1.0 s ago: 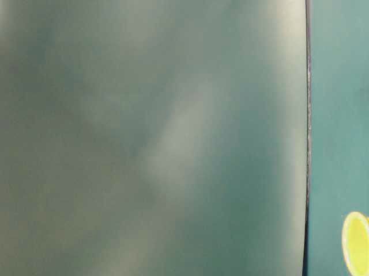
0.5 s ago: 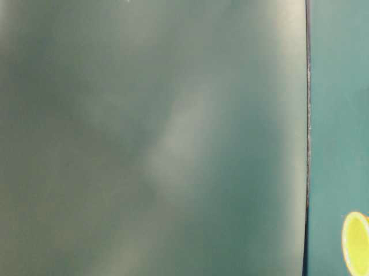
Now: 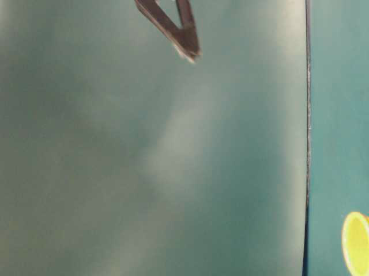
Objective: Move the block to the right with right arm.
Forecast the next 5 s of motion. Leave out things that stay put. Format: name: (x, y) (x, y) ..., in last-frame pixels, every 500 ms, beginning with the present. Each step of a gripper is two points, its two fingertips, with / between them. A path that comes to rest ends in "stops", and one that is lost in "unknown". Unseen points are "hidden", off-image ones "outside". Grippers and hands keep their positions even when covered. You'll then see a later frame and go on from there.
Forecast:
orange block: hidden hidden hidden hidden (356, 51) (307, 51) (249, 30) (228, 2) hidden hidden hidden
black robot gripper: (199, 56)/(193, 62) (307, 42)/(296, 50) (368, 34)/(363, 43) (368, 41)/(368, 49) (367, 47)/(360, 55) (314, 48)/(306, 57) (252, 24)/(245, 35) (228, 0)/(222, 5) outside outside outside

